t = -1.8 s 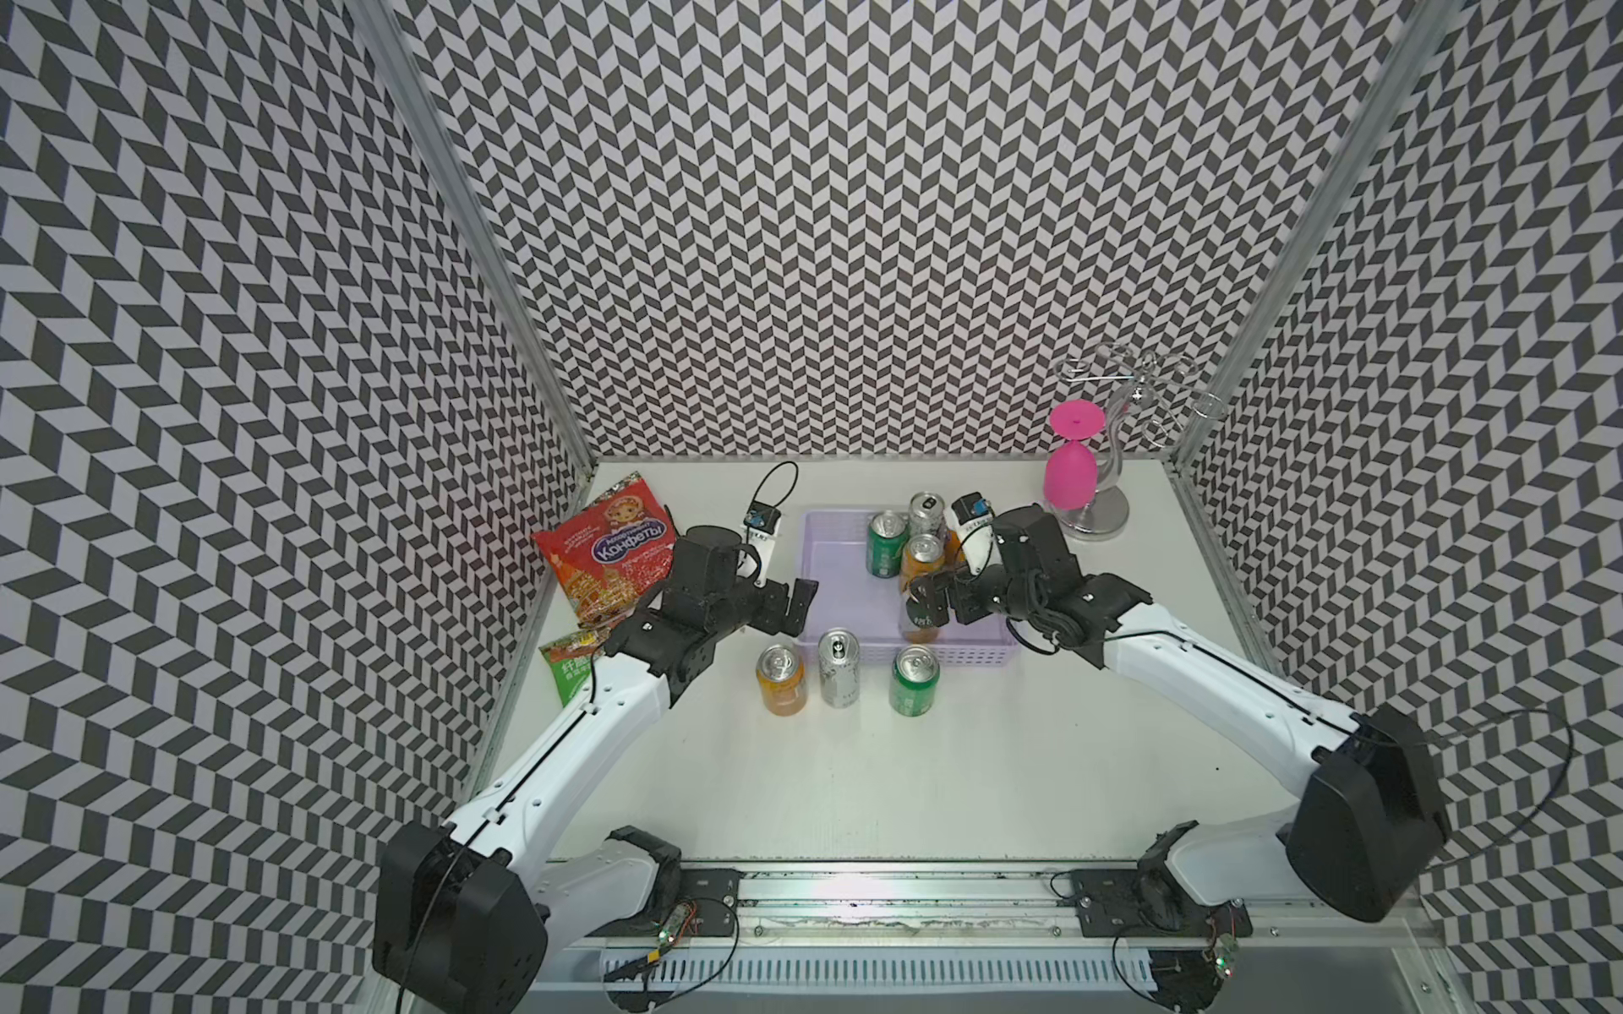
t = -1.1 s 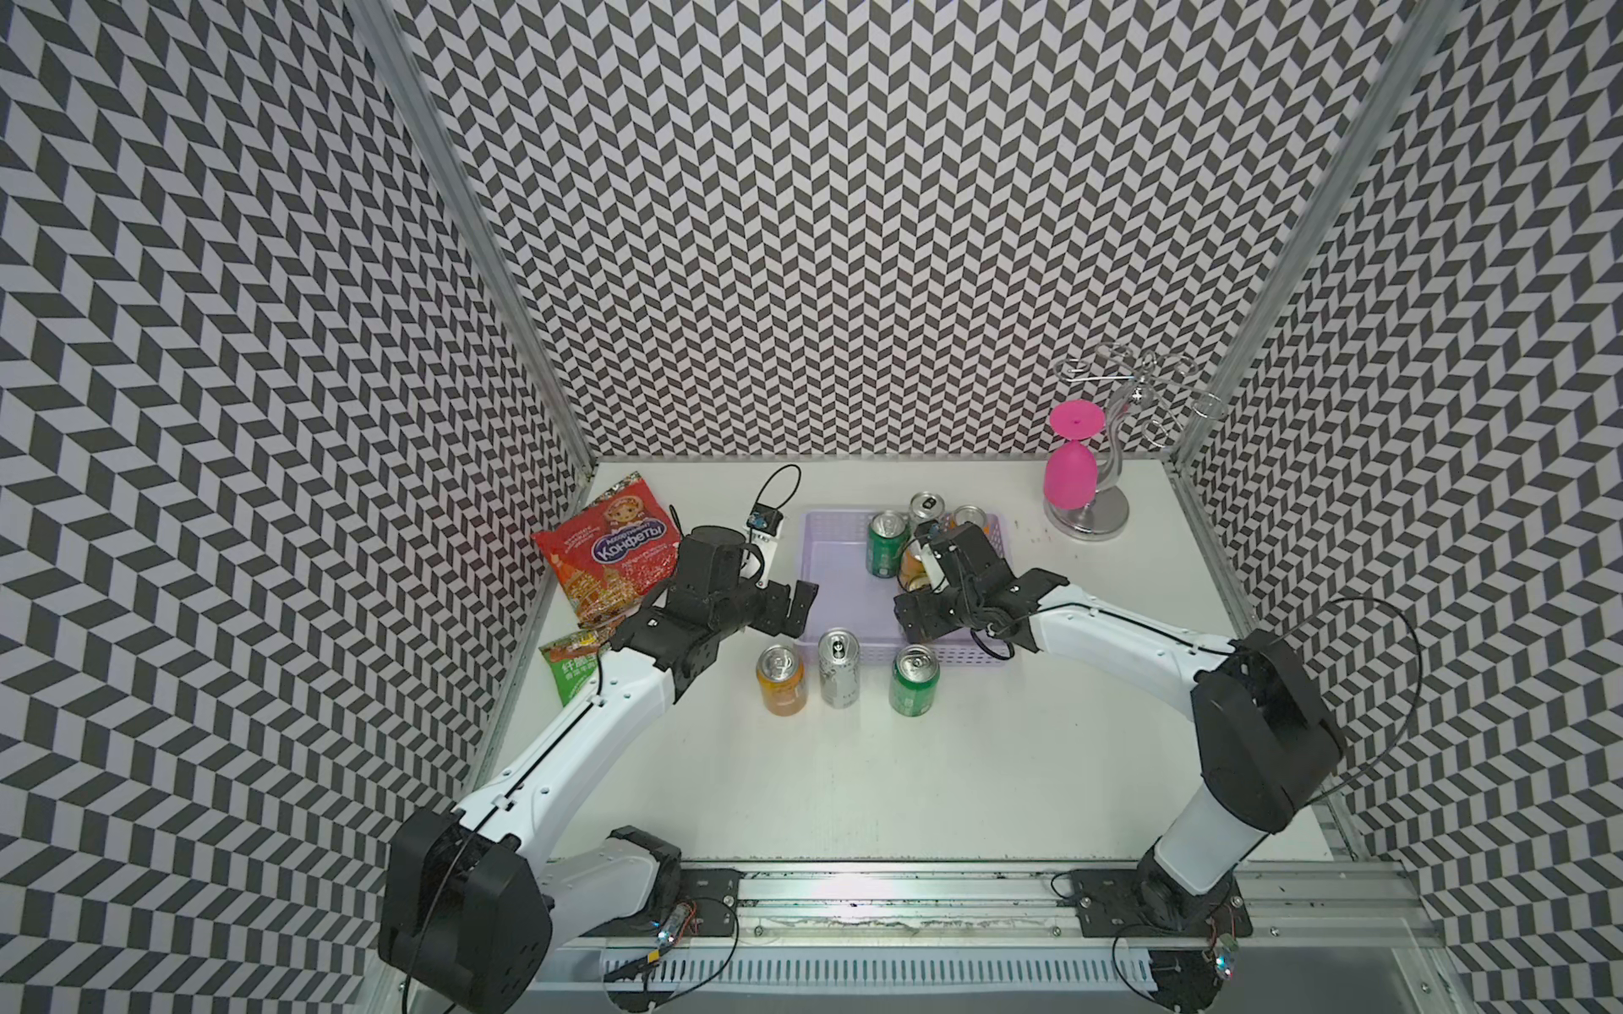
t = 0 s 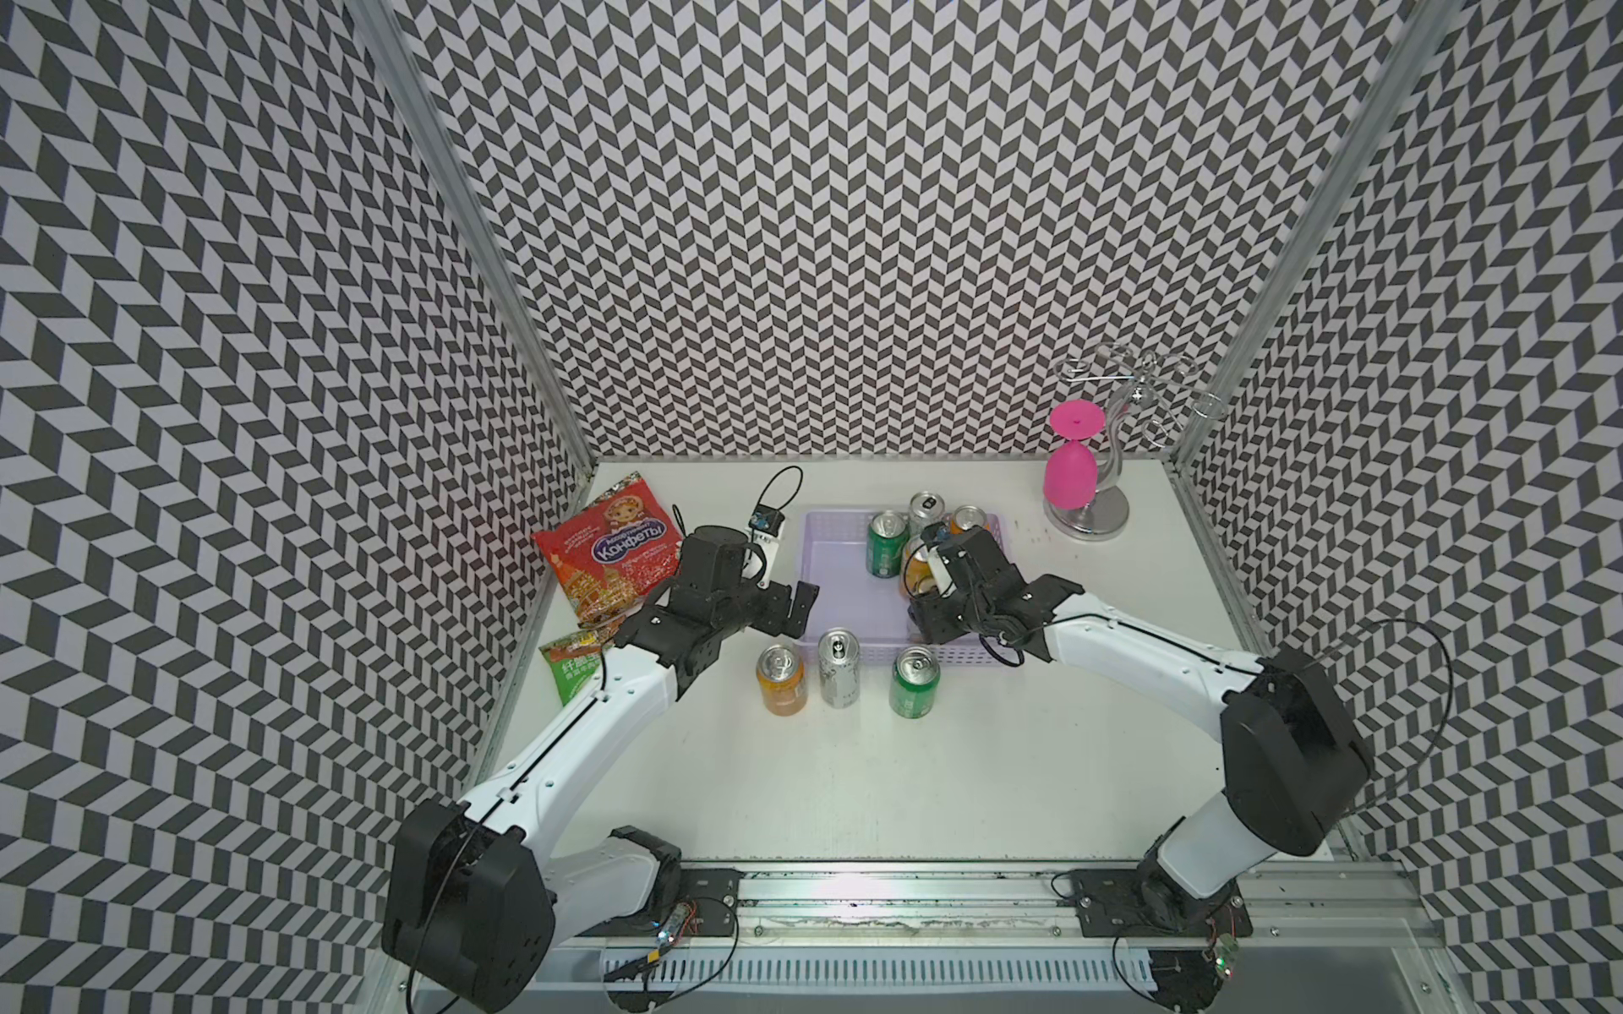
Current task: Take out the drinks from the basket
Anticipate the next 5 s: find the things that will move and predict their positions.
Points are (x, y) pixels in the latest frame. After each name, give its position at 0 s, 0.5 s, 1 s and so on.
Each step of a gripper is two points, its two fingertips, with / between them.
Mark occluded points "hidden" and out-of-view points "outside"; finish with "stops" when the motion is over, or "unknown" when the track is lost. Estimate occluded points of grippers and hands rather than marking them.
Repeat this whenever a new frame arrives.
green and gold can: (926, 613) (951, 622) (976, 630) (996, 655) (991, 676) (979, 683) stops
robot's right gripper: (911, 612)/(950, 596) (932, 606)/(973, 588) (961, 617)/(1004, 599) (987, 653)/(1031, 637) (984, 679)/(1026, 666) (963, 682)/(1005, 670) (956, 680)/(998, 668) (956, 680)/(997, 668) (954, 684)/(998, 672) (945, 675)/(1001, 658) (953, 612)/(1016, 593)

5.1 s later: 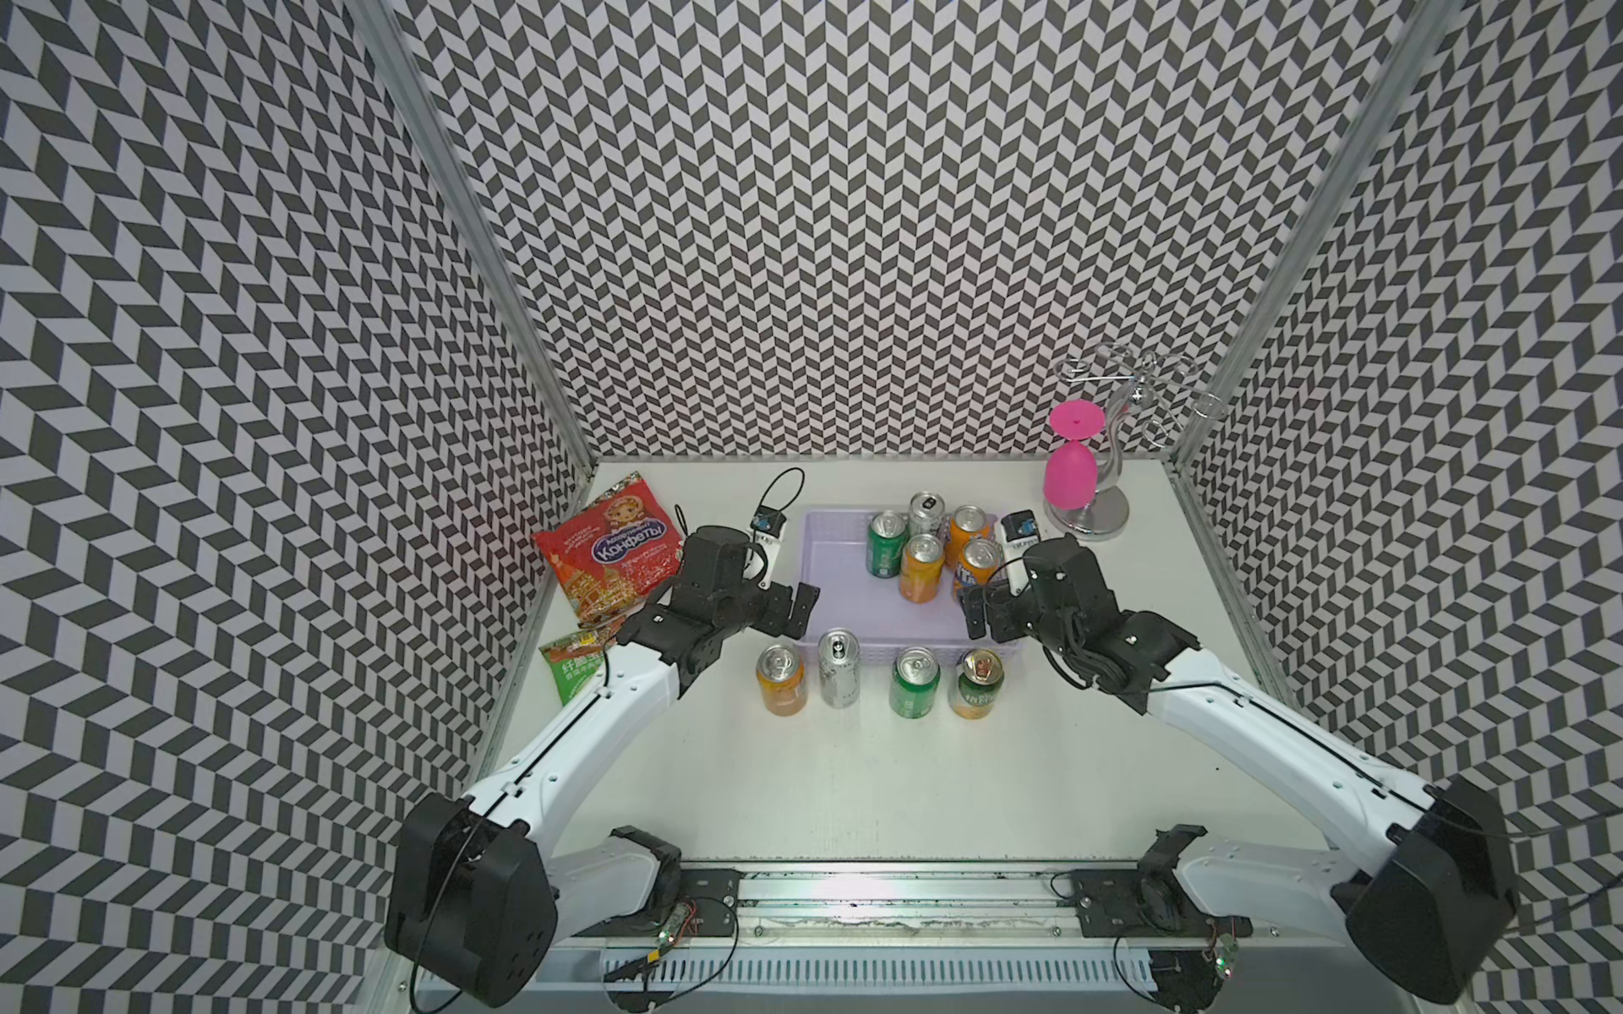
orange Fanta can: (974, 573) (974, 573) (974, 573) (975, 578) (976, 583) (1000, 594) (1040, 608) (1037, 643) (1035, 678) stops
robot's right gripper: (960, 593)/(1023, 576) (958, 564)/(1017, 551) (954, 574)/(1010, 561) (951, 570)/(995, 560) (956, 571)/(994, 562) (977, 567)/(1019, 558) (1027, 597)/(1074, 592) (1038, 643)/(1086, 645) (1023, 668)/(1069, 671) stops

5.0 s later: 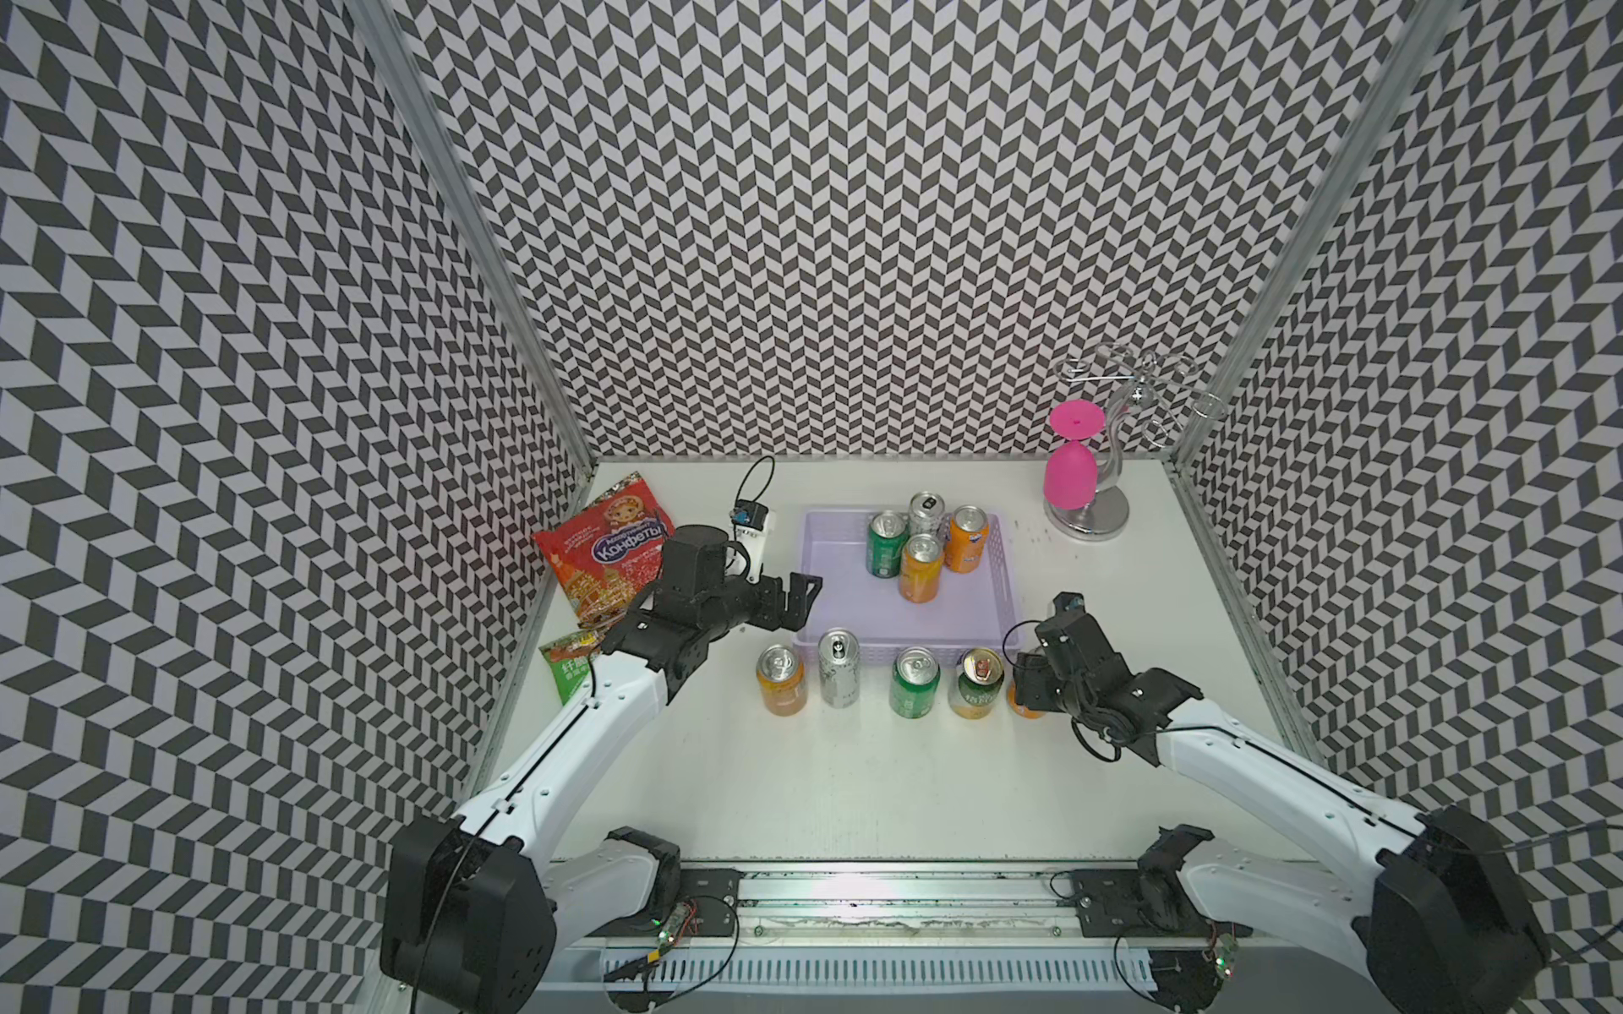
robot's left gripper: (765, 568)/(821, 583) (764, 568)/(820, 582) (768, 569)/(823, 584) (799, 580)/(855, 596) (875, 568)/(936, 585) (903, 562)/(963, 574) (901, 562)/(961, 573) (898, 558)/(953, 568) (904, 551)/(952, 561) (908, 554)/(948, 563) (901, 560)/(942, 570)
robot's right gripper: (1016, 671)/(1062, 674) (1007, 660)/(1062, 662) (1008, 622)/(1076, 622) (1041, 569)/(1112, 570) (1053, 560)/(1122, 564) stops

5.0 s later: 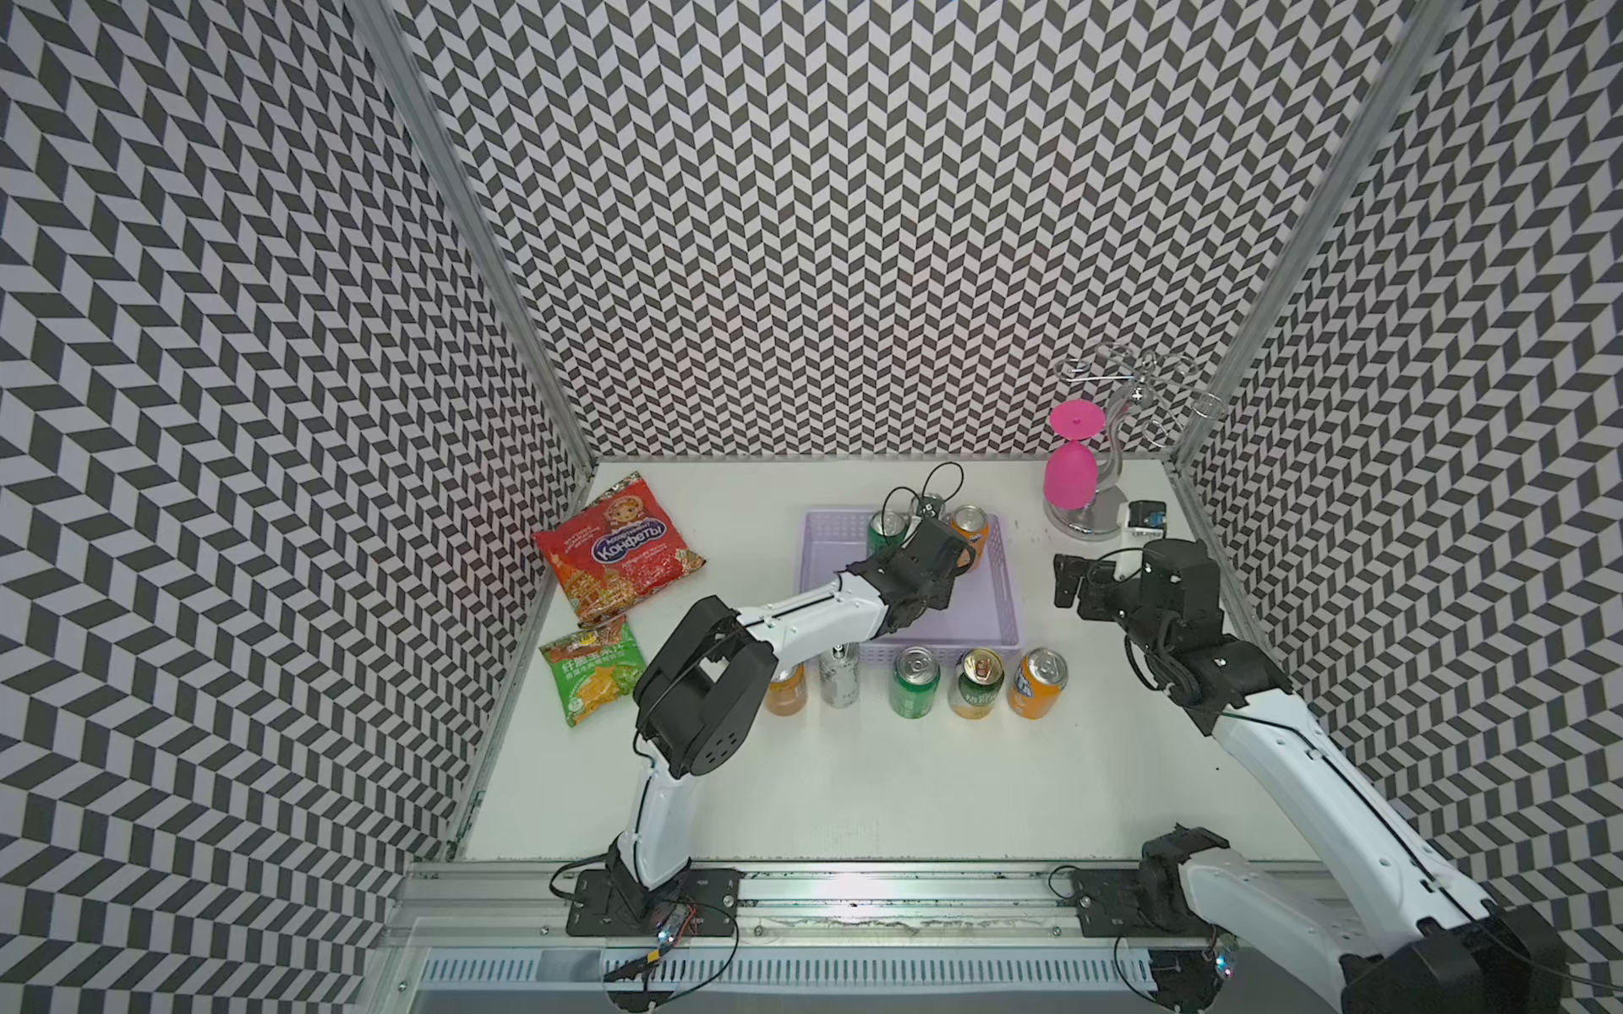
yellow-orange can: hidden hidden hidden (895, 626) (876, 684) (857, 728) hidden hidden hidden (819, 753) (819, 753)
robot's left gripper: (901, 560)/(942, 570) (900, 546)/(944, 558) (891, 549)/(938, 566) (875, 592)/(921, 621) (860, 653)/(903, 686) (829, 709)/(872, 735) (803, 719)/(848, 737) (802, 727)/(846, 744) (798, 722)/(856, 742) (805, 696)/(872, 719) (784, 641)/(855, 664)

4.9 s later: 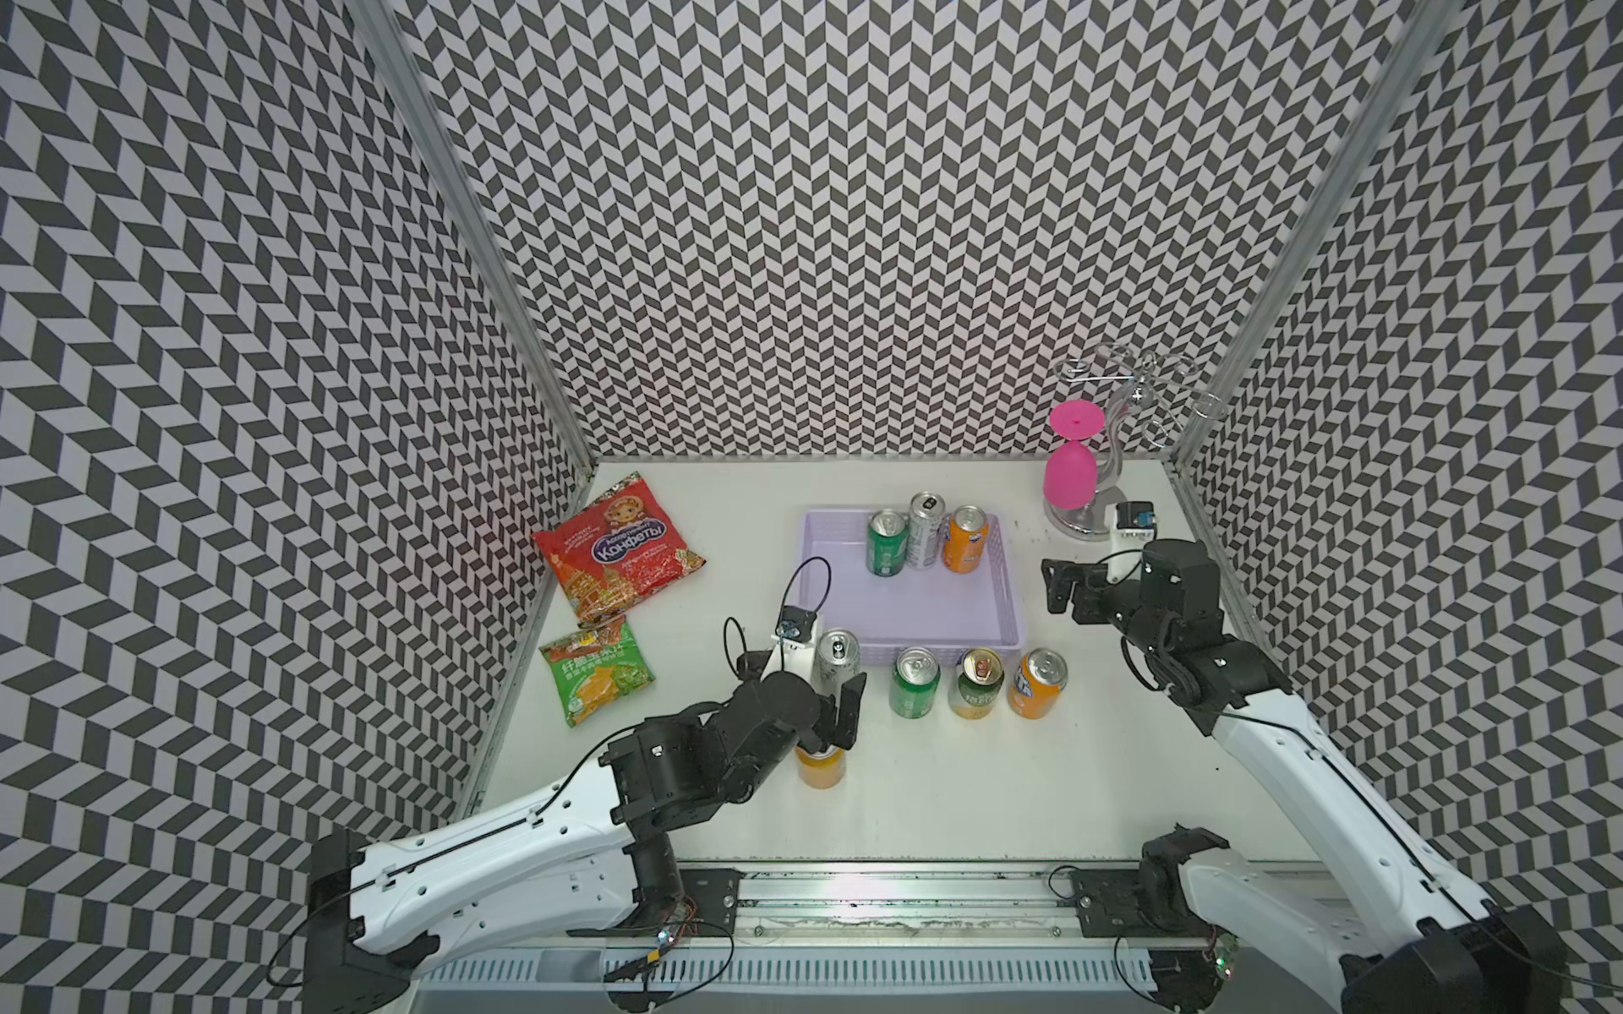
orange Fanta can: (964, 540) (964, 540) (964, 540) (964, 540) (964, 540) (964, 540) (964, 540) (964, 541) (966, 542) (958, 558) (918, 622)
robot's left gripper: (792, 654)/(862, 678) (749, 601)/(820, 622) (705, 601)/(776, 618) (696, 597)/(767, 612) stops
robot's right gripper: (1044, 563)/(1110, 562) (1024, 573)/(1085, 566) (987, 582)/(1044, 573) (959, 548)/(1015, 541) (943, 535)/(996, 527) (938, 533)/(983, 525) (943, 534)/(979, 527) (955, 545)/(992, 536) (963, 535)/(1003, 525) (941, 557)/(982, 538) (906, 632)/(940, 596)

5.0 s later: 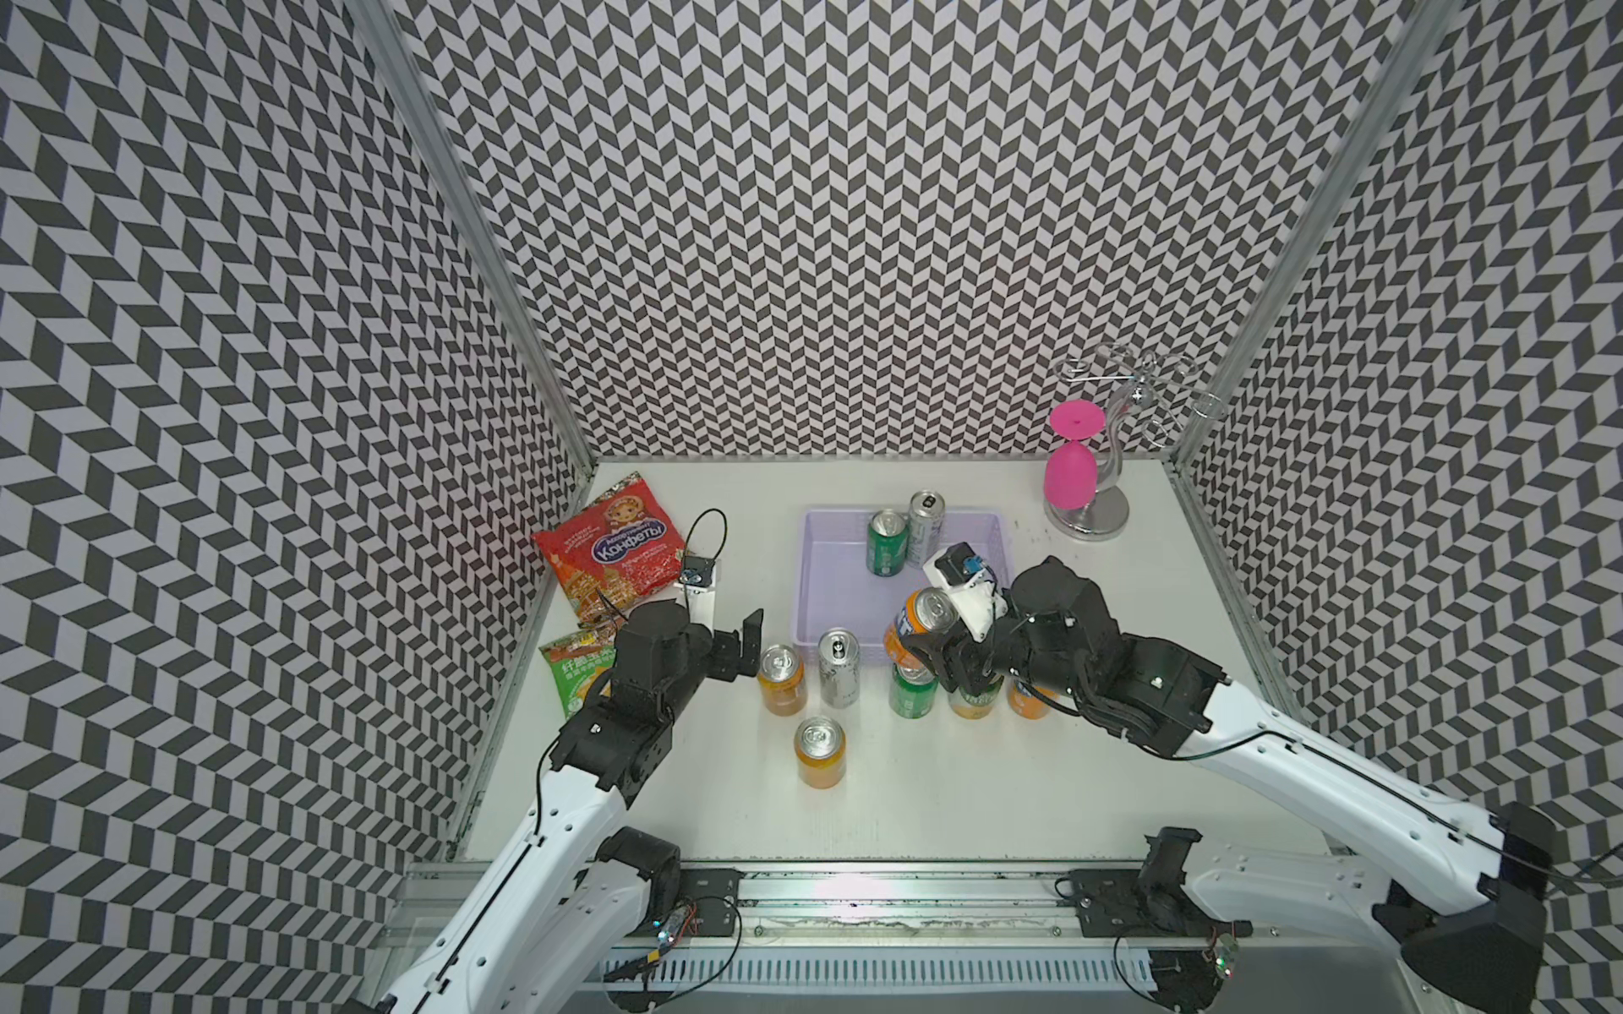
orange Fanta can: (916, 626) (900, 709) (895, 744) stops
robot's right gripper: (904, 638)/(938, 601) (886, 725)/(912, 679) (883, 761)/(907, 716) (879, 767)/(902, 722) (878, 772)/(901, 727) (877, 771)/(900, 727) (868, 773)/(898, 719) (848, 731)/(888, 669) (879, 596)/(933, 557) (906, 522)/(962, 499) (898, 510)/(952, 494)

